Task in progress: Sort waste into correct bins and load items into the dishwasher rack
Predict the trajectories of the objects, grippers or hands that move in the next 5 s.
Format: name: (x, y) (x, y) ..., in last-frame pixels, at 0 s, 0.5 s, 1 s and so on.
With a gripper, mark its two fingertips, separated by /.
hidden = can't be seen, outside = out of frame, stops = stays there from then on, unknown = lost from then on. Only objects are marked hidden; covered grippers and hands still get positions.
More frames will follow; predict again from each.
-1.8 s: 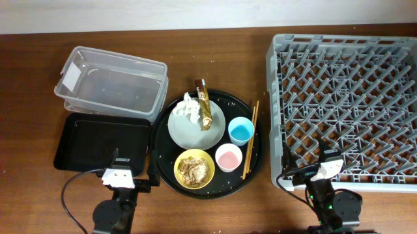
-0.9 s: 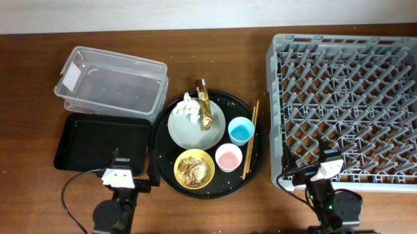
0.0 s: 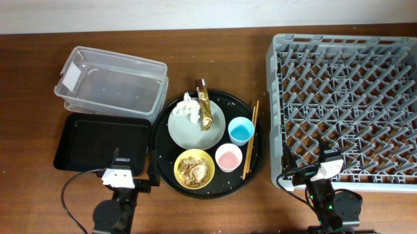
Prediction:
pink cup: (229, 157) (229, 157) (229, 157) (229, 157) (229, 157) (217, 142) (220, 124) (222, 108) (221, 110) (264, 116) (323, 127)
robot's left gripper: (118, 150)/(153, 152) (122, 148)/(157, 152) (125, 138)/(161, 145) (173, 116)/(205, 122) (214, 154)/(222, 157) (205, 141)/(205, 141) (198, 126)/(198, 126) (206, 101)/(206, 101) (216, 107)/(216, 107) (212, 102)/(223, 109) (199, 100)/(217, 105)
robot's right gripper: (286, 145)/(318, 140) (284, 146)/(315, 139) (287, 149)/(318, 143) (285, 114)/(315, 116) (284, 118)/(315, 121) (284, 118)/(315, 121) (281, 120)/(307, 121) (250, 130)/(269, 117) (228, 132)/(234, 103) (251, 117)/(257, 105) (334, 132)/(351, 145)

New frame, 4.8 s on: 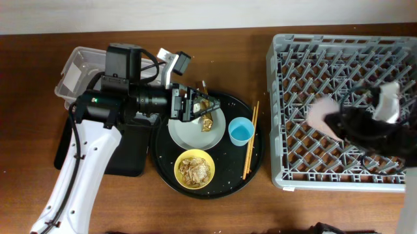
pink cup: (325, 118) (319, 142) (315, 144) (312, 146) stops
blue cup: (241, 131) (241, 131) (240, 131) (237, 126) (220, 87) (219, 88) (250, 88) (373, 131) (354, 148) stops
robot's left gripper: (203, 98)/(219, 104) (193, 105)/(214, 108) (210, 117)/(236, 128) (229, 130)/(229, 130) (211, 87)/(211, 87) (216, 90)/(216, 90) (216, 95)/(217, 87) (213, 97)/(218, 89) (209, 98)/(218, 92) (181, 136)/(209, 139) (212, 173)/(220, 174)
robot's right gripper: (326, 119)/(342, 128) (311, 133)/(334, 147) (305, 112)/(328, 125) (302, 119)/(325, 131) (258, 116)/(274, 105) (224, 105)/(237, 92) (258, 100)/(267, 94) (368, 129)/(384, 145) (348, 126)/(370, 148) (294, 113)/(321, 119) (293, 112)/(321, 119)

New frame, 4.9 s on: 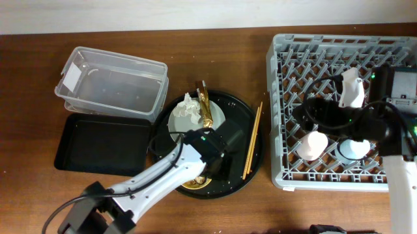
yellow bowl: (194, 169) (194, 170) (171, 148) (149, 135) (131, 125) (131, 129) (171, 143) (180, 153) (189, 162) (199, 172) (199, 172)
food scraps: (194, 170) (194, 172) (170, 153) (146, 148) (128, 146) stops
robot's left gripper: (210, 171)/(219, 173) (213, 173)/(213, 173) (156, 135)/(156, 135) (127, 123)/(127, 123) (127, 121)/(127, 121) (127, 126)/(127, 126) (166, 139)/(166, 139) (192, 158)/(192, 158) (209, 176)/(209, 176) (194, 111)/(220, 115) (187, 102)/(201, 105)

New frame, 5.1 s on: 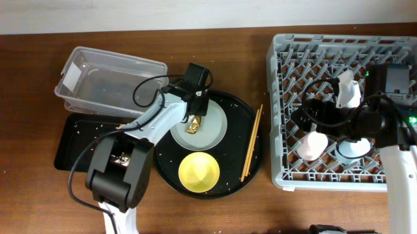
crumpled white napkin: hidden (187, 116) (187, 115) (180, 100) (127, 87) (124, 86) (124, 86) (124, 86) hidden (124, 86) (124, 86)
gold wrapper: (198, 112) (199, 116) (199, 117) (197, 116) (197, 116) (175, 107) (144, 94) (137, 89) hidden (143, 91) (143, 91)
robot's left gripper: (190, 104)/(199, 105) (188, 112)/(205, 115) (182, 109)/(199, 112) (184, 86)/(184, 86) (146, 81)/(167, 79) (190, 114)/(208, 120) (179, 87)/(179, 87) (120, 78)/(146, 76) (135, 96)/(174, 99) (127, 64)/(169, 71) (112, 136)/(152, 142)

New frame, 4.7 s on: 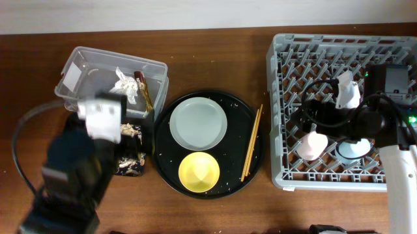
yellow bowl: (199, 172) (199, 172) (199, 172) (223, 147) (247, 123) (271, 99) (312, 94) (352, 90) (330, 85) (329, 92) (311, 109)
robot's left gripper: (107, 100)/(152, 108) (120, 146)/(157, 152) (126, 148)/(161, 153) stops
robot's right gripper: (292, 117)/(322, 126) (292, 118)/(322, 126) (292, 117)/(322, 126) (223, 140)/(253, 132) (209, 169)/(223, 166) (301, 102)/(302, 102) (363, 93)/(363, 93) (361, 98)/(361, 98) (342, 90)/(342, 90) (338, 103)/(338, 103) (297, 100)/(317, 100)

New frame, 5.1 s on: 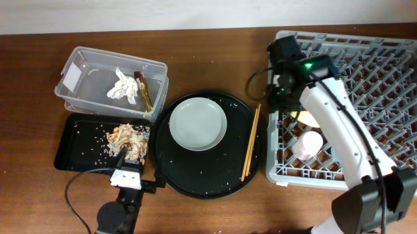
grey plate: (198, 124) (198, 131) (226, 120) (352, 82) (348, 106) stops
wooden chopstick: (250, 145) (250, 145) (250, 145) (250, 145) (250, 145) (251, 144) (252, 143) (248, 142) (244, 143) (278, 100) (289, 87)
robot's right gripper: (273, 105)/(292, 104) (216, 131)/(231, 132) (251, 124)/(251, 124) (390, 93)/(391, 93) (321, 93)/(340, 91) (241, 145)/(248, 144) (239, 150)/(245, 149) (248, 135)/(257, 134) (236, 143)/(244, 143) (264, 95)/(265, 95) (252, 106)/(270, 106)

